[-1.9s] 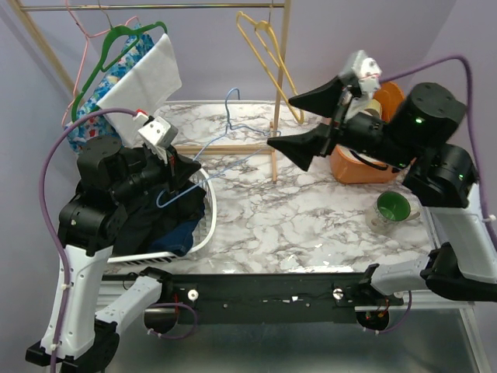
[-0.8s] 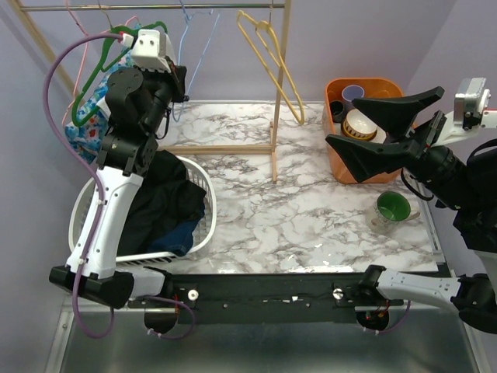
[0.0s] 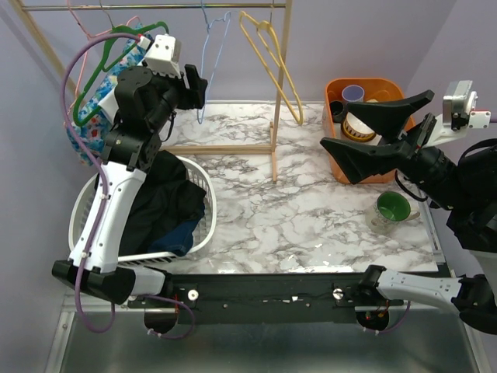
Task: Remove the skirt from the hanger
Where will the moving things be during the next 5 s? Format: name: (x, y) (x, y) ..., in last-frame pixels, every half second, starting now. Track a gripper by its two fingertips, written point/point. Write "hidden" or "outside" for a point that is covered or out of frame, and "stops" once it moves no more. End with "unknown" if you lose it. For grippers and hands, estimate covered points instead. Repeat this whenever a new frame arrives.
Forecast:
green plastic hanger: (116, 68) (116, 68) (117, 68) (116, 68) (125, 64) (135, 63) (146, 64) (142, 60) (137, 62) (124, 67) (132, 74)
white skirt: (143, 87) (143, 87) (144, 88) (142, 88) (148, 84) (152, 82) (169, 86) (158, 84) (157, 92) (148, 99) (156, 99)
blue floral skirt: (109, 97) (109, 97) (112, 97) (114, 97) (119, 97) (123, 96) stops
robot's left gripper: (181, 75)/(206, 79) (111, 87)/(140, 83) (82, 77)/(112, 70) (58, 73)/(90, 63) (97, 89)/(122, 84) (109, 89)/(129, 86) (116, 86)/(128, 84) (104, 69)/(119, 67) (91, 78)/(108, 75) (78, 92)/(96, 88) (86, 104)/(103, 100)
robot's right gripper: (322, 135)/(345, 102) (311, 156)/(330, 126) (314, 166)/(331, 135) (314, 167)/(331, 136) (318, 170)/(335, 138) (318, 171)/(335, 138) (322, 172)/(338, 138) (309, 166)/(327, 135) (277, 148)/(297, 121) (231, 121)/(253, 98) (152, 154)/(173, 133)

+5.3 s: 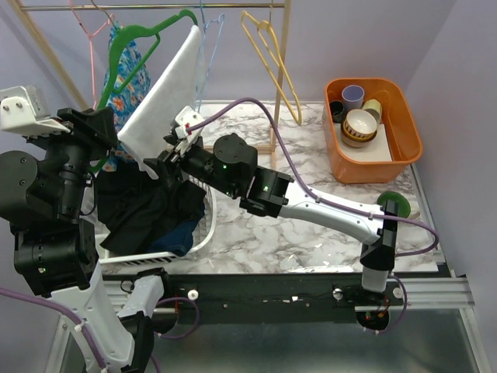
green plastic hanger: (140, 78) (141, 81) (135, 83) (119, 92) (121, 99) (112, 99) (99, 95) (81, 78) (68, 62) (85, 66) (109, 78)
white skirt: (163, 99) (165, 101) (158, 105) (142, 116) (146, 131) (140, 137) (133, 137) (148, 170) (169, 212) stops
robot's left gripper: (92, 106)/(109, 102) (96, 108)/(112, 104) (95, 108)/(111, 104) (71, 116)/(89, 110) (70, 120)/(87, 113) (63, 122)/(81, 115) (49, 118)/(68, 111) (34, 104)/(53, 95) (34, 102)/(52, 93) (51, 98)/(69, 91) (66, 105)/(84, 99)
robot's right gripper: (142, 161)/(161, 140) (131, 158)/(152, 138) (139, 146)/(139, 146) (142, 163)/(142, 163) (161, 181)/(161, 181) (166, 203)/(166, 203) (168, 211)/(168, 211) (177, 229)/(177, 229) (166, 211)/(166, 211) (164, 218)/(167, 212) (168, 233)/(184, 211)

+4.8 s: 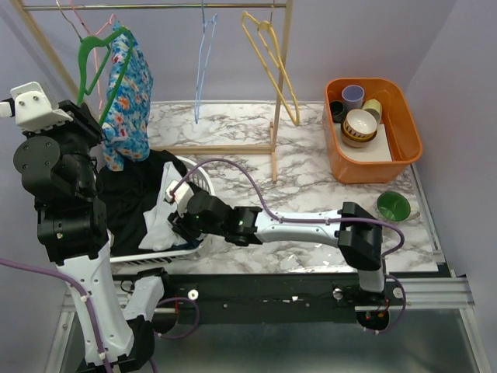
green plastic hanger: (102, 75) (122, 85) (144, 82) (158, 66) (168, 60) (168, 58) (166, 62) stops
pink wire hanger: (103, 64) (96, 64) (102, 64) (99, 64) (100, 64) (100, 64) (97, 64) (100, 64) (94, 64) (88, 64) (84, 59)
blue floral skirt: (127, 96) (118, 96) (130, 96) (126, 96) (125, 96) (126, 96) (120, 95) (128, 96) (120, 95) (115, 98) (115, 93)
robot's left gripper: (65, 106)/(82, 100) (83, 110)/(99, 105) (104, 96)/(119, 94) (119, 75)/(133, 74) (130, 76)/(146, 75) (102, 84)/(136, 80) (66, 85)/(99, 72) (80, 102)/(105, 94) (96, 97)/(103, 96) (93, 83)/(93, 83) (90, 72)/(90, 72)
robot's right gripper: (171, 231)/(179, 219) (172, 215)/(192, 189) (197, 212)/(216, 183) (202, 211)/(220, 180) (203, 211)/(222, 181) (208, 212)/(226, 182) (216, 211)/(233, 181) stops

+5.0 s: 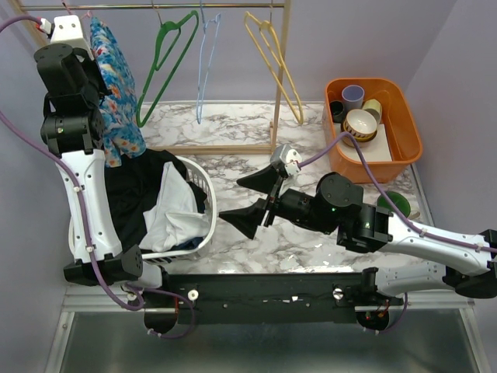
pink wire hanger: (84, 59) (81, 62) (75, 88) (85, 105) (104, 111) (102, 108) (85, 103) (62, 87) (50, 73) (37, 68) (37, 76)
blue floral skirt: (115, 93) (114, 96) (112, 125) (121, 141) (138, 149) (135, 148) (127, 148) (137, 164) (155, 195) (155, 206) (163, 225)
robot's left gripper: (90, 72)/(90, 72) (84, 77)/(84, 77) (79, 94)/(79, 94) (87, 121)/(87, 121) (107, 129)/(107, 129) (105, 127)/(105, 127) (89, 120)/(89, 120) (69, 110)/(69, 110) (59, 103)/(59, 103) (45, 101)/(45, 101) (46, 114)/(46, 114)
robot's right gripper: (219, 212)/(236, 182) (215, 208)/(233, 179) (194, 200)/(215, 171) (154, 210)/(169, 178) (123, 231)/(136, 192) (135, 208)/(135, 208) (156, 226)/(156, 226) (178, 247)/(178, 247) (168, 232)/(168, 232) (146, 255)/(146, 255) (152, 276)/(152, 276)

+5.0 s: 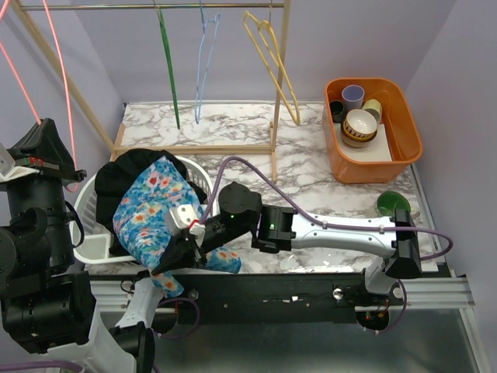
pink wire hanger: (37, 76) (40, 77) (51, 81) (78, 90) (106, 93) (115, 78) (115, 71) (113, 66) (116, 64) (121, 65) (125, 62)
blue floral skirt: (163, 225) (164, 223) (161, 222) (156, 218) stops
robot's left gripper: (45, 114)/(45, 114) (57, 112)/(57, 112) (60, 112)/(60, 112) (87, 110)/(87, 110) (107, 115)/(107, 115) (114, 100)/(114, 100) (108, 79)/(108, 79) (110, 83)/(113, 83) (88, 84)/(129, 80) (151, 101)/(177, 112) (213, 136)/(231, 151)
robot's right gripper: (151, 275)/(151, 275) (144, 243)/(144, 243) (120, 180)/(120, 180) (136, 215)/(140, 196) (149, 207)/(159, 177) (183, 217)/(193, 185) (193, 216)/(201, 183) (199, 218)/(208, 184) (230, 194)/(250, 168) (299, 155)/(329, 150) (319, 154)/(348, 152)

